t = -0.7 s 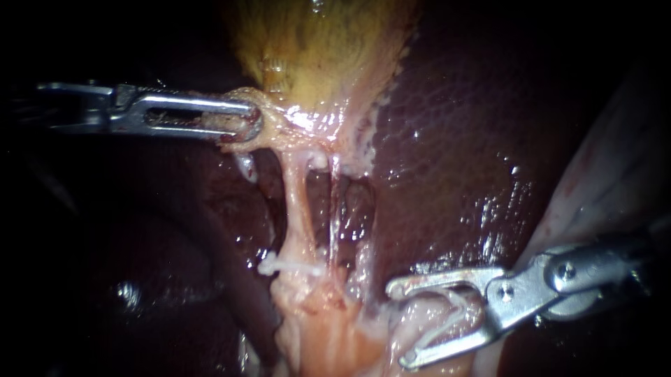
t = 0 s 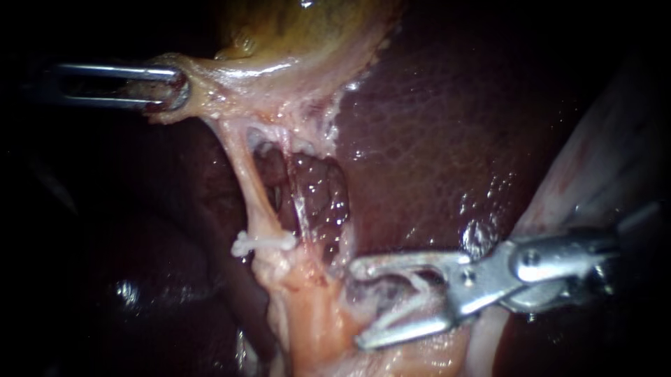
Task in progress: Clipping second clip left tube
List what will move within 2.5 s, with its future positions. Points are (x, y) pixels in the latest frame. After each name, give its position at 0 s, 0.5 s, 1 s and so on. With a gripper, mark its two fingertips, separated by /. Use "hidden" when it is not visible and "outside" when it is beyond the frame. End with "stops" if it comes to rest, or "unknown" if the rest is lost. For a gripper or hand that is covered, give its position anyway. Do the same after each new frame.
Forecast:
white surgical clip: (399, 297) (336, 240) (286, 228) (262, 252) (257, 261) (250, 248)
left gripper: (188, 90)/(182, 83) (193, 94)/(188, 86) (197, 96)/(191, 88) (199, 100)/(194, 92) stops
right gripper: (350, 268)/(358, 342) (296, 214)/(292, 277) (250, 204)/(243, 265) (223, 228)/(222, 290) (215, 245)/(217, 287) (208, 242)/(207, 257)

